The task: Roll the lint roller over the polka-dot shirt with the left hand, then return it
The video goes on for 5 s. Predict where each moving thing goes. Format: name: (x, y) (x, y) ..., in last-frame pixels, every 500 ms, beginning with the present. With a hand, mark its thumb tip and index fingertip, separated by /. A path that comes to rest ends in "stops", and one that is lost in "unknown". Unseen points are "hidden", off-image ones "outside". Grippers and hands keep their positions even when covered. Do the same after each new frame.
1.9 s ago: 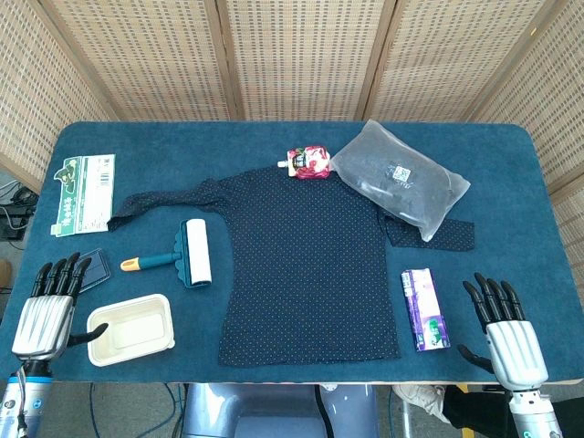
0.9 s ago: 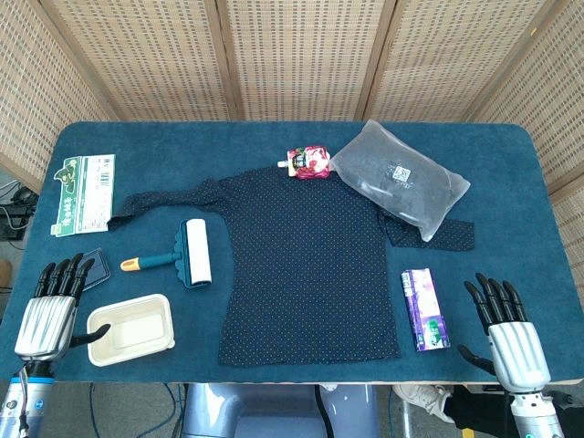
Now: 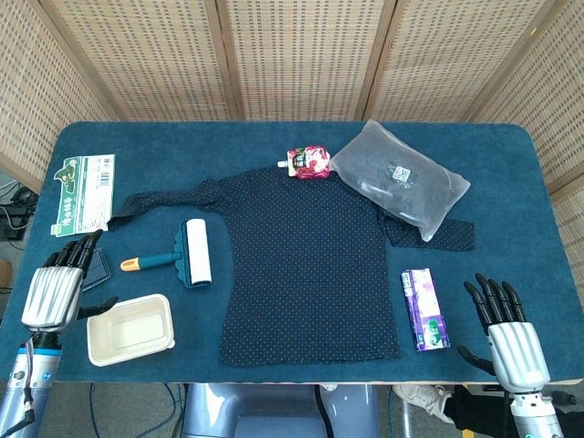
teal lint roller with white roll: (172, 255) (172, 255) (172, 255) (172, 255) (172, 255) (172, 255) (174, 254) (180, 242) (201, 236) (221, 238) (245, 241)
left robot hand: (118, 297)/(101, 230) (128, 273)/(121, 228) (138, 266)/(134, 235) (145, 271)/(143, 243) (155, 266)/(152, 247) (158, 272)/(155, 252) (158, 271)/(156, 253) (162, 254)/(162, 240) (182, 246)/(185, 233) (206, 246)/(210, 235) (236, 249)/(241, 238)
right robot hand: (458, 347)/(464, 282) (458, 347)/(464, 282) (460, 344)/(466, 280) (460, 344)/(467, 280) (460, 343)/(467, 279) (457, 344)/(464, 280) (461, 342)/(470, 278) (465, 340)/(475, 276) (472, 335)/(484, 271) (478, 332)/(492, 269) (482, 330)/(499, 266)

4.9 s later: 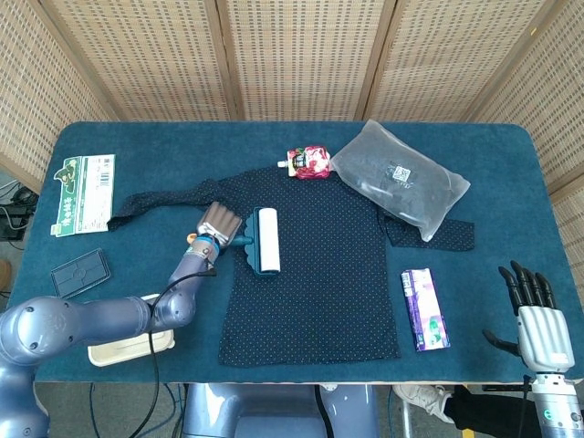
teal lint roller with white roll: (239, 240) (268, 244) (277, 250) (234, 250) (221, 251) (255, 250) (286, 250) (240, 246) (213, 234) (185, 240) (176, 243)
left robot hand: (230, 248)/(235, 237) (263, 251)/(267, 239) (273, 257)/(276, 245) (230, 255)/(235, 243) (214, 257)/(219, 245) (248, 258)/(253, 245) (280, 256)/(284, 244) (233, 253)/(237, 241) (196, 246)/(201, 231) (166, 253)/(178, 202) (165, 261)/(175, 198)
right robot hand: (483, 330)/(499, 266) (481, 330)/(497, 266) (480, 331)/(495, 266) (474, 334)/(485, 270) (468, 336)/(478, 272) (470, 335)/(480, 272) (472, 335)/(483, 271) (467, 338)/(476, 273) (462, 340)/(469, 277) (459, 342)/(465, 280) (458, 342)/(464, 280)

